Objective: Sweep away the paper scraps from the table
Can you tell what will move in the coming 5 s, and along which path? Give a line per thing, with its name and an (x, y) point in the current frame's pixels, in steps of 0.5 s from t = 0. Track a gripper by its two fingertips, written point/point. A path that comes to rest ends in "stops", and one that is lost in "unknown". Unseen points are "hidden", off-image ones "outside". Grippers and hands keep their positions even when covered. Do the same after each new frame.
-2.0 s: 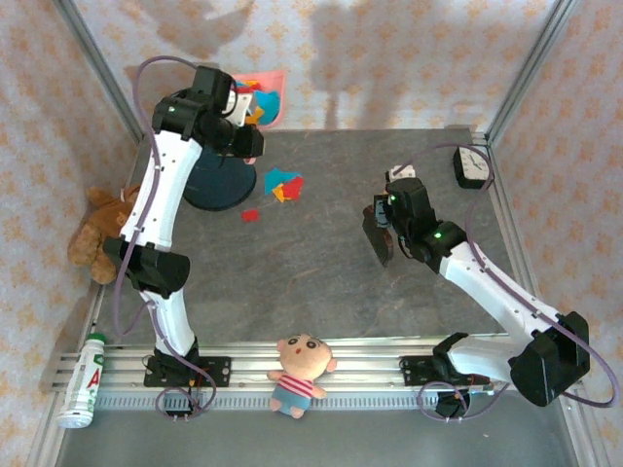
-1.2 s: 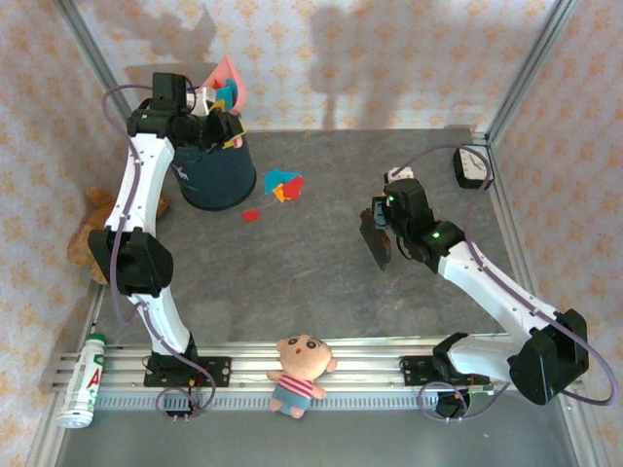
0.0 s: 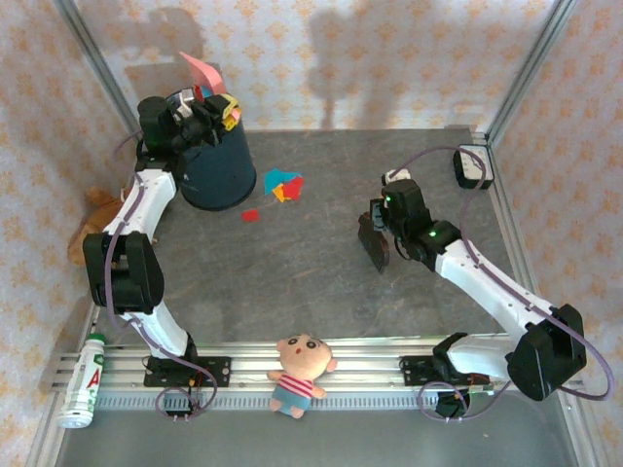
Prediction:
pink dustpan: (208, 84) (206, 88) (210, 86) (206, 85) (186, 108) (177, 135) (181, 153) (190, 154) (195, 156) (198, 160) (201, 164)
brown hand brush: (375, 235) (374, 237) (372, 237) (349, 230) (304, 213) (283, 209) (282, 216) (330, 209) (326, 192) (303, 179) (284, 173)
small red paper scrap: (250, 215) (250, 215) (250, 215) (250, 215) (250, 215) (253, 216) (258, 217) (313, 211) (332, 209) stops
robot's left gripper: (237, 107)/(235, 102) (235, 109)/(232, 103) (237, 97)/(233, 92) (238, 109)/(238, 104) (208, 158)/(213, 155) (192, 194)/(198, 193) (195, 202)/(201, 200) (202, 204)/(209, 203) (205, 204)/(211, 203) (208, 211)/(214, 211) (209, 213)/(216, 212)
robot's right gripper: (377, 203)/(385, 203) (377, 204)/(384, 204) (376, 205)/(384, 204) (365, 198)/(372, 198) (318, 170)/(324, 172) (287, 170)/(292, 173) (308, 179)/(313, 182) (359, 176)/(365, 179) (353, 166)/(359, 169) (319, 139)/(323, 143) (311, 144)/(315, 148)

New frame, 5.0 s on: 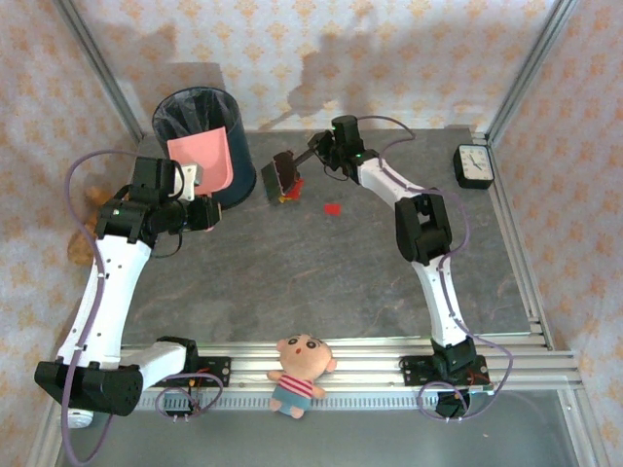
pink dustpan: (201, 164) (210, 167) (238, 179) (269, 202) (290, 227) (306, 248) (310, 248) (316, 244) (318, 242) (311, 241) (299, 240)
brown hand brush: (284, 173) (311, 186) (334, 193) (348, 188) (372, 193) (402, 207) (387, 206) (367, 208) (353, 216) (354, 217) (364, 204)
small red paper scrap: (332, 209) (341, 210) (355, 213) (361, 214) (361, 214) (361, 214) (361, 214) (349, 216) (334, 227) (319, 234) (307, 234)
red paper scrap: (293, 189) (319, 201) (344, 210) (349, 213) (349, 213) (349, 213) (349, 213) (339, 215) (327, 222) (314, 228) (302, 228)
blue paper scrap: (278, 179) (302, 193) (331, 199) (337, 199) (335, 199) (335, 199) (337, 199) (334, 200) (327, 201) stops
orange paper scrap: (281, 195) (309, 206) (332, 216) (336, 217) (336, 217) (336, 217) (336, 217) (328, 216) hidden hidden hidden
robot's left gripper: (209, 213)/(216, 212) (213, 214)/(219, 213) (237, 222)/(243, 223) (249, 239)/(255, 240) (267, 260)/(272, 263) (274, 267)/(278, 270) (278, 266)/(282, 269) (285, 261)/(289, 264) (287, 259)/(291, 262) (283, 261)/(288, 265) (267, 260)/(272, 263)
robot's right gripper: (311, 144)/(315, 148) (337, 158)/(341, 163) (367, 164)/(371, 168) (368, 151)/(373, 155) (405, 162)/(412, 165) (404, 171)/(412, 172) (381, 173)/(388, 172) (360, 176)/(367, 175) (344, 187)/(351, 184) (349, 191)/(356, 188) (363, 173)/(370, 172)

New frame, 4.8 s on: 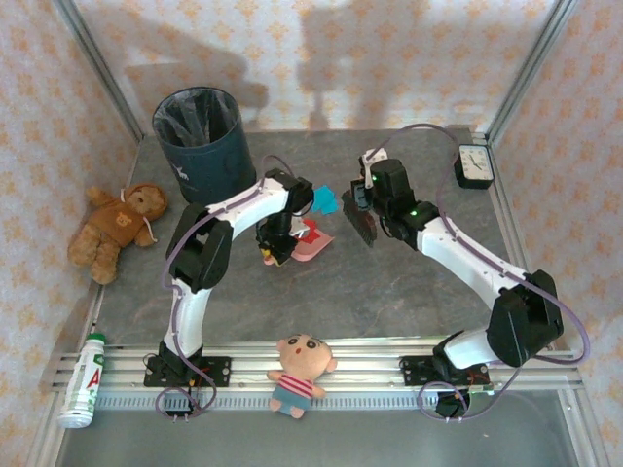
pink dustpan: (303, 241) (296, 237) (300, 233) (301, 233) (302, 234) (303, 237) (304, 240) (304, 240) (305, 240) (305, 231) (307, 207)
brown hand brush: (360, 212) (364, 195) (351, 188) (337, 193) (327, 198) (333, 203) (338, 205) (336, 213) (346, 220) (366, 223) (380, 225)
small red paper scrap: (311, 235) (304, 232) (308, 228) (307, 230) (307, 233) (307, 239) (308, 244) (308, 244) (310, 243) (311, 236) (313, 212)
red paper scrap: (306, 230) (299, 226) (303, 223) (303, 226) (303, 230) (303, 236) (304, 241) (304, 242) (306, 241) (306, 235) (308, 213)
blue paper scrap: (323, 200) (323, 200) (322, 202) (316, 207) (312, 212) (312, 217) (313, 220) (313, 226) (315, 230) (316, 223) (315, 197)
robot's left gripper: (272, 260)/(276, 263) (266, 257)/(270, 261) (270, 253)/(275, 256) (271, 253)/(276, 256) (272, 252)/(276, 256) (274, 257)/(278, 261) (274, 260)/(278, 263) (275, 259)/(279, 262) (275, 258)/(279, 262) (276, 253)/(280, 257) (278, 241)/(282, 244)
robot's right gripper: (358, 182)/(365, 180) (362, 161)/(369, 160) (345, 154)/(352, 153) (326, 161)/(333, 159) (316, 172)/(322, 169) (324, 177)/(330, 175) (335, 174)/(342, 172) (329, 183)/(335, 181) (336, 187)/(343, 185) (365, 187)/(373, 186) (382, 196)/(390, 195)

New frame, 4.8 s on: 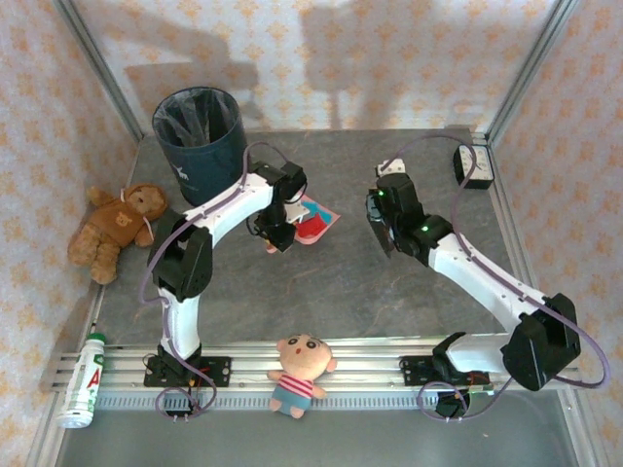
pink dustpan: (307, 221) (307, 186) (300, 149) (263, 108) (231, 93) (222, 89) (220, 89) (217, 84) (212, 79) (209, 80) (207, 81)
small red paper scrap: (312, 226) (313, 191) (307, 154) (274, 111) (239, 96) (226, 93) (219, 99) (214, 97) (210, 93) hidden hidden
red paper scrap: (308, 227) (308, 192) (302, 155) (269, 113) (235, 96) (223, 93) (217, 99) (212, 98) (208, 95) hidden hidden
blue paper scrap: (316, 212) (314, 174) (305, 135) (267, 91) (229, 79) (213, 83) (208, 91) (204, 91) stops
orange paper scrap: hidden hidden (287, 163) (256, 125) (223, 109) hidden hidden hidden hidden hidden hidden
robot's left gripper: (277, 246)/(281, 249) (279, 227)/(283, 230) (281, 186)/(286, 189) (257, 151)/(263, 152) (237, 137)/(242, 135) (233, 130)/(237, 127) (236, 130)/(239, 126) (236, 121)/(238, 116) (235, 113)/(236, 108) (236, 108)/(235, 102) (234, 100)/(231, 94)
robot's right gripper: (378, 190)/(386, 189) (383, 202)/(391, 201) stops

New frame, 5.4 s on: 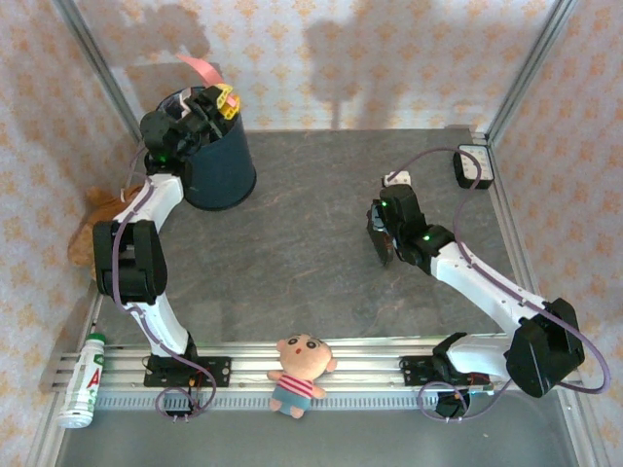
pink dustpan: (207, 80) (205, 80) (208, 82) (220, 94) (235, 107) (260, 131) (287, 157) (313, 184) (318, 195) (322, 206) (325, 215)
robot's left gripper: (234, 94)/(231, 89) (233, 93)/(229, 88) (237, 100)/(234, 95) (238, 120)/(239, 115) (243, 149)/(249, 147) (252, 172)/(259, 173) (275, 195)/(280, 197) (290, 212)/(295, 214) (299, 225)/(304, 228) (303, 239)/(308, 242) (304, 241)/(308, 243)

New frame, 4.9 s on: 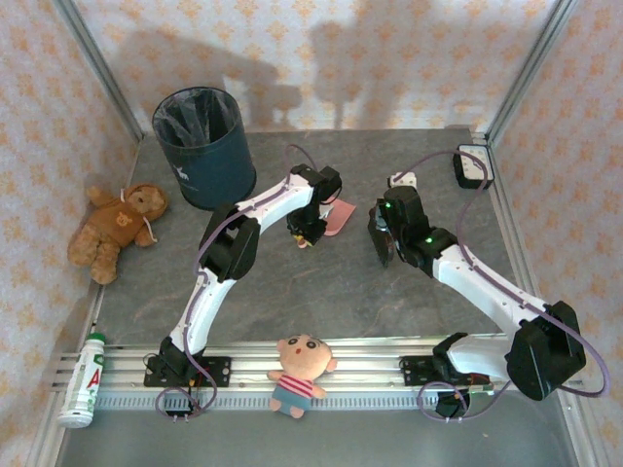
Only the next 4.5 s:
brown hand brush: (381, 232) (381, 232) (381, 232) (384, 229) (383, 218) (376, 205) (360, 200) (347, 202) (342, 205) (342, 207)
robot's left gripper: (304, 241)/(308, 243) (302, 240)/(309, 244) (298, 239)/(310, 246) (287, 224)/(303, 232) (252, 227)/(271, 232) (243, 239)/(263, 242) stops
robot's right gripper: (385, 201)/(393, 201) (385, 201)/(393, 201) (385, 201)/(393, 201) (386, 199)/(394, 199) (380, 182)/(387, 181) (360, 168)/(368, 165) (337, 173)/(343, 169) (322, 189)/(327, 184) (320, 194)/(328, 187) (317, 208)/(327, 198)

